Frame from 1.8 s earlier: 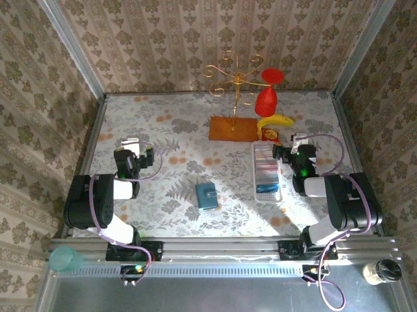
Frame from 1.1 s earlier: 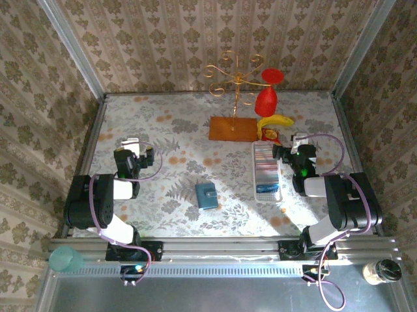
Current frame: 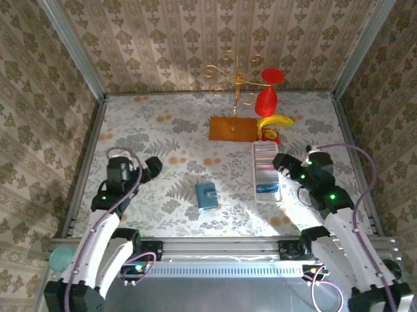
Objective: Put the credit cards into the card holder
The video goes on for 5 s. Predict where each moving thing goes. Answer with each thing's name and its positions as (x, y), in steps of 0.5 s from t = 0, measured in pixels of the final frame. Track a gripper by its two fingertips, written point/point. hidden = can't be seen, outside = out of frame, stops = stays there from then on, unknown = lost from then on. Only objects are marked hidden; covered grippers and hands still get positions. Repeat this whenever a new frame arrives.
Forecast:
teal card holder: (207, 196) (207, 196) (207, 196) (207, 196) (207, 196) (208, 196) (208, 196) (208, 190) (207, 185) stops
robot's left gripper: (138, 171)/(156, 160) (166, 196)/(183, 191) (176, 203)/(186, 199) (184, 200)/(193, 197) (192, 199)/(199, 196) (199, 197)/(203, 196) (201, 198)/(205, 196) (205, 194)/(205, 194) (201, 184)/(201, 184) stops
robot's right gripper: (277, 158)/(295, 167) (223, 195)/(233, 194) (215, 197)/(215, 197) (215, 195)/(215, 195) (215, 195)/(215, 195) (217, 195)/(217, 195) (218, 196)/(218, 196) (217, 195)/(219, 195) (212, 181)/(220, 182) (207, 182)/(216, 183) (207, 185)/(214, 186)

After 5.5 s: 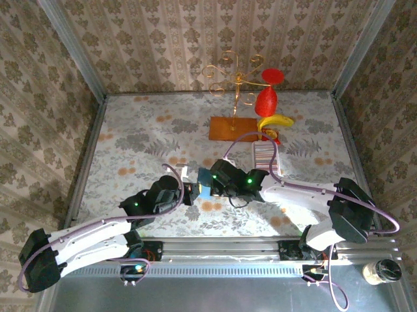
teal card holder: (207, 184) (207, 191) (207, 195) (208, 196) (208, 196) (209, 195) (209, 195) (209, 195) (213, 195) (216, 196) (217, 196)
robot's left gripper: (199, 185)/(199, 185) (199, 192)/(200, 192) (191, 196)/(201, 195) (194, 193)/(209, 191) (197, 194)/(211, 193) (198, 193)/(209, 192) (198, 194)/(211, 192) (201, 192)/(207, 191) (198, 196)/(198, 196) (194, 201)/(194, 201) (193, 201)/(193, 201)
robot's right gripper: (215, 187)/(215, 187) (224, 195)/(224, 195) (220, 194)/(220, 194) (219, 193)/(219, 193) (218, 192)/(218, 192) (218, 192)/(218, 192) (219, 193)/(219, 193) (222, 194)/(222, 194) (231, 195)/(231, 195) (233, 196)/(233, 196) (234, 197)/(234, 197)

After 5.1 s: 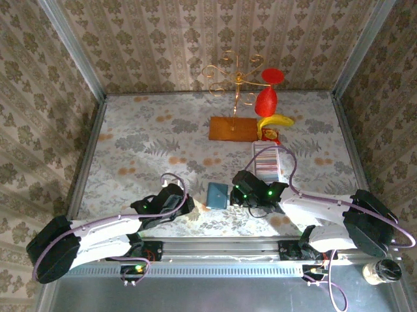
robot's left gripper: (193, 201)/(193, 201) (197, 195)/(207, 193) (201, 192)/(214, 190) (202, 192)/(208, 191) (199, 196)/(200, 196) (199, 198)/(199, 198) (197, 199)/(199, 198) (193, 198)/(197, 197) (194, 199)/(195, 199) stops
robot's right gripper: (233, 197)/(233, 197) (224, 191)/(224, 191) (221, 191)/(221, 191) (221, 191)/(221, 191) (233, 193)/(233, 193) (237, 198)/(239, 198) (231, 191)/(238, 191) (221, 199)/(229, 198) (218, 204)/(226, 203) (219, 206)/(227, 206) (215, 205)/(225, 205)

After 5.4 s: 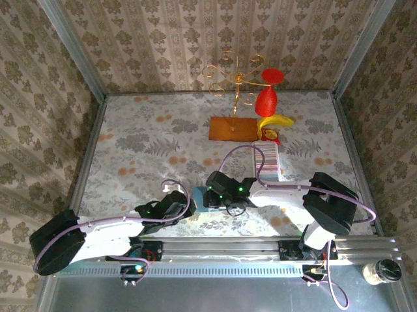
robot's left gripper: (194, 203)/(194, 203) (195, 203)/(195, 203) (194, 204)/(194, 204) (194, 204)/(194, 204) (184, 200)/(188, 199) (199, 190)/(201, 190) (199, 195)/(201, 195) (198, 200)/(199, 200) stops
robot's right gripper: (208, 202)/(218, 203) (200, 200)/(210, 201) (193, 197)/(202, 199) (202, 191)/(211, 192) (222, 178)/(236, 171) (257, 193)/(261, 173) (268, 193)/(267, 174) (266, 189)/(264, 169) (267, 191)/(263, 172) (267, 188)/(264, 175) (267, 185)/(266, 179)

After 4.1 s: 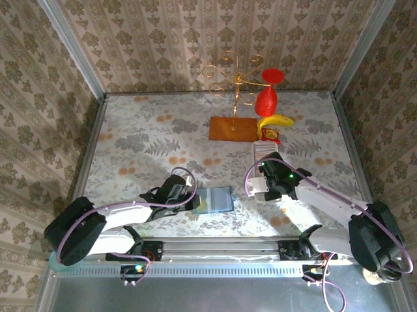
blue credit card: hidden hidden hidden hidden hidden hidden (227, 183) (218, 192) (218, 197) stops
robot's left gripper: (200, 200)/(200, 200) (200, 201)/(200, 201) (200, 201)/(200, 201) (199, 201)/(199, 201) (196, 201)/(200, 201) (193, 201)/(198, 201) (191, 204)/(195, 204) (193, 202)/(195, 202) stops
robot's right gripper: (267, 191)/(263, 173) (267, 188)/(264, 176) (267, 185)/(266, 180) (268, 183)/(268, 182) (268, 184)/(268, 184) (255, 185)/(255, 185) (226, 181)/(226, 181) (220, 195)/(220, 195) (219, 196)/(219, 196) stops

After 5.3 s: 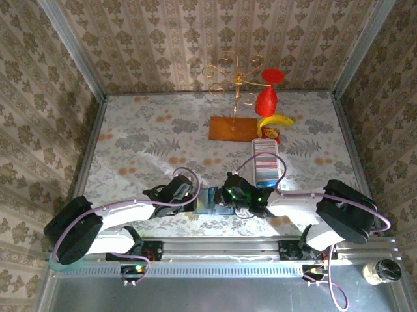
robot's left gripper: (194, 202)/(196, 202) (195, 201)/(196, 201) (196, 201)/(197, 201) (196, 201)/(197, 201) (196, 201)/(197, 201) (196, 201)/(197, 201) (196, 201)/(198, 201) (199, 198)/(200, 198) (204, 201)/(204, 201) stops
robot's right gripper: (215, 197)/(215, 197) (218, 200)/(218, 200) (219, 200)/(219, 200) (218, 200)/(218, 200) (217, 201)/(221, 203) (217, 203)/(220, 203) (216, 203)/(222, 204) (217, 203)/(223, 205) stops

